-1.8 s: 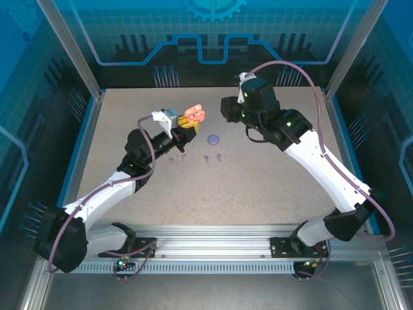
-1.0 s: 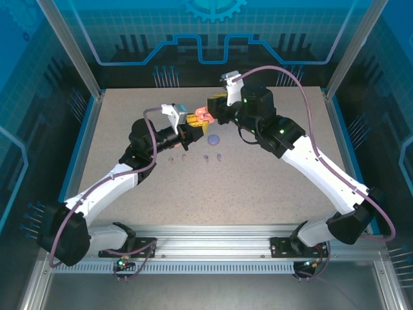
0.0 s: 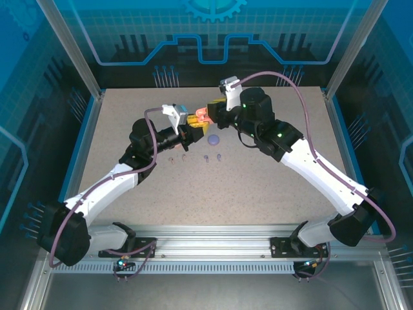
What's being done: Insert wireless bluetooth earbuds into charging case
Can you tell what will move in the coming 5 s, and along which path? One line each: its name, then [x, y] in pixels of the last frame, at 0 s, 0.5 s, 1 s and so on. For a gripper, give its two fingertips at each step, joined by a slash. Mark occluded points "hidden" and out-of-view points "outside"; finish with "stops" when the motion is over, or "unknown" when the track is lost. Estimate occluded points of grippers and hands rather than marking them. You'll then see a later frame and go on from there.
coral pink earbud charging case: [205, 116] [206, 116] [206, 117] [206, 117] [210, 119] [215, 121] [218, 123] [220, 126] [256, 134] [271, 141] [276, 145]
robot's left gripper: [205, 117]/[208, 120] [205, 117]/[208, 121] [205, 118]/[208, 121] [205, 117]/[208, 120] [205, 117]/[208, 120] [213, 122]/[216, 125] [216, 123]/[218, 127] [220, 123]/[222, 127] [256, 136]/[258, 138] [274, 143]/[277, 143] [269, 145]/[278, 145]
robot's right gripper: [211, 101]/[216, 99] [210, 104]/[215, 103] [207, 108]/[213, 106] [205, 108]/[219, 104] [225, 84]/[237, 84] [212, 87]/[214, 87] [214, 109]/[214, 109] [236, 113]/[243, 115] [275, 136]/[294, 148] [282, 134]/[300, 148] [282, 132]/[301, 148]

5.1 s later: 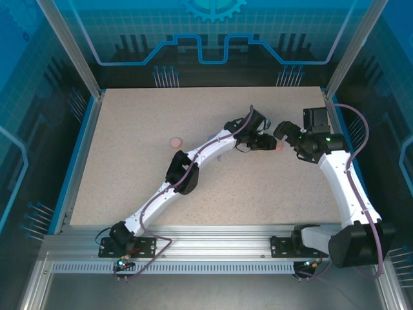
robot's left gripper: [267, 146]/[276, 147] [257, 127]/[270, 130] [233, 106]/[248, 111] [200, 92]/[221, 100] [157, 109]/[182, 112] [147, 121]/[168, 116] [151, 123]/[170, 117] [155, 121]/[174, 116] [165, 125]/[184, 120] [165, 117]/[183, 112] [166, 115]/[185, 111]
robot's right gripper: [283, 130]/[302, 146] [285, 128]/[303, 145] [279, 127]/[298, 143] [242, 123]/[262, 134] [212, 128]/[231, 132] [207, 132]/[224, 135] [208, 138]/[221, 140] [210, 140]/[220, 138] [210, 143]/[226, 138] [208, 134]/[224, 140] [209, 135]/[222, 141]

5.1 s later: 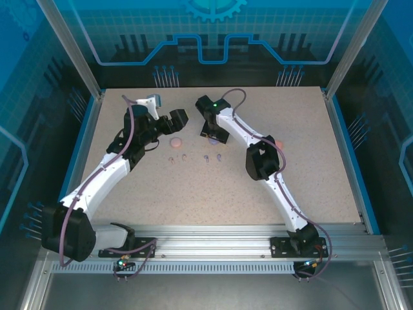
round purple earbud charging case: [214, 139] [214, 139] [216, 141] [225, 126] [224, 121] [221, 123] [218, 125] [218, 125] [217, 124] stops
robot's left gripper: [167, 115]/[185, 111] [168, 116]/[186, 111] [178, 123]/[194, 119] [196, 129]/[210, 127] [200, 125]/[212, 121] [204, 125]/[215, 120] [210, 132]/[218, 129] [213, 128]/[219, 125] [214, 124]/[218, 122] [216, 122]/[217, 121] [213, 120]/[214, 119]
robot's right gripper: [209, 134]/[222, 139] [211, 136]/[220, 139] [213, 138]/[222, 140] [223, 120]/[230, 125] [223, 114]/[229, 121] [222, 114]/[229, 121] [217, 117]/[223, 125] [216, 117]/[221, 125] [215, 117]/[220, 125] [215, 117]/[221, 125] [215, 108]/[226, 123]

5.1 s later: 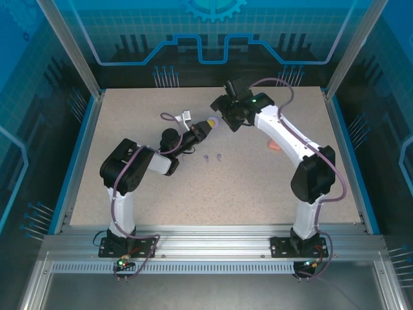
round purple earbud charging case: [213, 122] [212, 117] [210, 122] [209, 129] [213, 132] [218, 134] [221, 135] [223, 135] [224, 137] [226, 141] [233, 150]
robot's left gripper: [213, 121]/[214, 120] [213, 115]/[215, 114] [210, 120]/[213, 121] [208, 127]/[211, 127] [213, 131]/[217, 132] [220, 135]/[223, 137] [222, 129]/[223, 130] [224, 133]/[225, 134] [224, 134]/[225, 135] [224, 134]/[225, 135] [221, 131]/[224, 133]
robot's right gripper: [218, 105]/[229, 120] [238, 110]/[251, 123] [240, 117]/[255, 127] [240, 125]/[257, 133] [239, 128]/[256, 134] [233, 132]/[248, 134] [233, 133]/[244, 133] [229, 121]/[241, 132] [224, 117]/[234, 132] [220, 124]/[225, 132] [223, 123]/[227, 131]

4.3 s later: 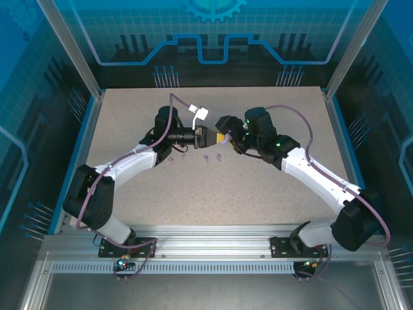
round purple earbud charging case: [224, 137] [230, 147] [236, 156] [243, 166] [246, 165] [246, 165] [246, 165] [246, 165] [246, 165] [246, 165] [242, 169]
robot's left gripper: [224, 134]/[225, 135] [223, 133]/[225, 134] [222, 131]/[224, 133] [218, 132]/[220, 133] [205, 124]/[218, 128] [197, 123]/[214, 129] [195, 121]/[214, 125] [191, 119]/[212, 122] [191, 125]/[211, 127] stops
robot's right gripper: [219, 122]/[228, 136] [221, 123]/[225, 132] [223, 124]/[226, 130] [230, 136]/[235, 144] [239, 141]/[249, 153] [242, 144]/[258, 158] [244, 150]/[261, 163] [245, 151]/[263, 164] [246, 157]/[264, 169] [238, 151]/[256, 160] [232, 152]/[250, 158]

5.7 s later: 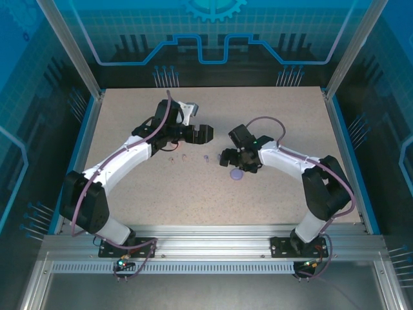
robot's right gripper: [227, 160]/[246, 165] [227, 161]/[247, 165] [225, 165]/[245, 163] [226, 170]/[243, 167] [228, 172]/[242, 169] [228, 173]/[242, 169] [229, 172]/[239, 170] [235, 170]/[244, 173] [232, 169]/[245, 174] stops

